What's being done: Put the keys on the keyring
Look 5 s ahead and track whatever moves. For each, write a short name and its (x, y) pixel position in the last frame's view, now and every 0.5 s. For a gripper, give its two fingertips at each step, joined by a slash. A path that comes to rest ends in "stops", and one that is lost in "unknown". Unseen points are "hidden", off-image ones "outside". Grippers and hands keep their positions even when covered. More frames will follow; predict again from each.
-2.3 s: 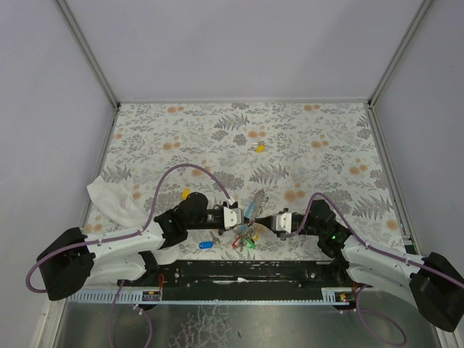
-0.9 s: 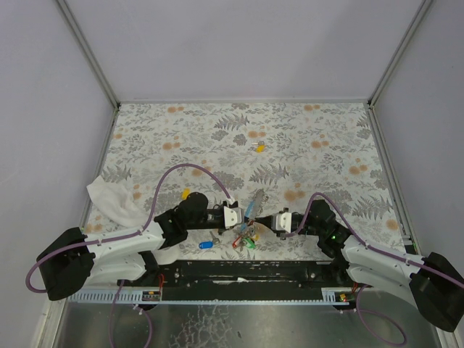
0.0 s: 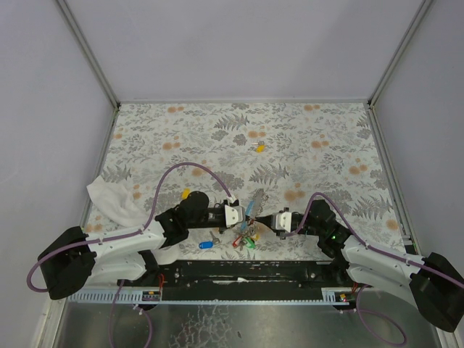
key with red tag: (249, 220) (247, 219) (240, 219) (230, 220) (230, 215) (235, 212) (236, 211) (236, 212) hidden hidden hidden
robot's left gripper: (251, 219)/(251, 219) (251, 219)/(251, 219) (243, 218)/(243, 218) (230, 217)/(230, 217) (231, 209)/(231, 209) (235, 205)/(236, 206) (237, 204)/(241, 210) (250, 213)/(251, 222) (253, 215)/(253, 222) (255, 218)/(255, 221) (257, 219)/(257, 220)

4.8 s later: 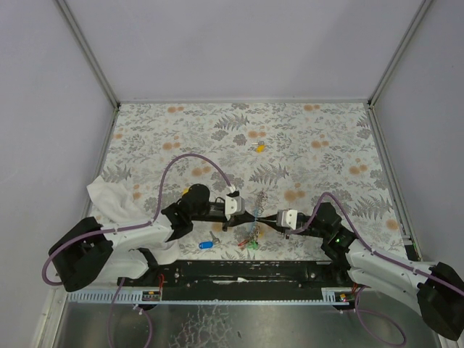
robot's left gripper: (256, 219)/(256, 219) (257, 220)/(257, 220) (255, 220)/(255, 220) (256, 221)/(256, 221) (255, 220)/(255, 221) (241, 207)/(244, 214) (232, 206)/(238, 212) (228, 203)/(235, 207) (228, 203)/(233, 204) (233, 204)/(236, 205) (235, 204)/(238, 205)

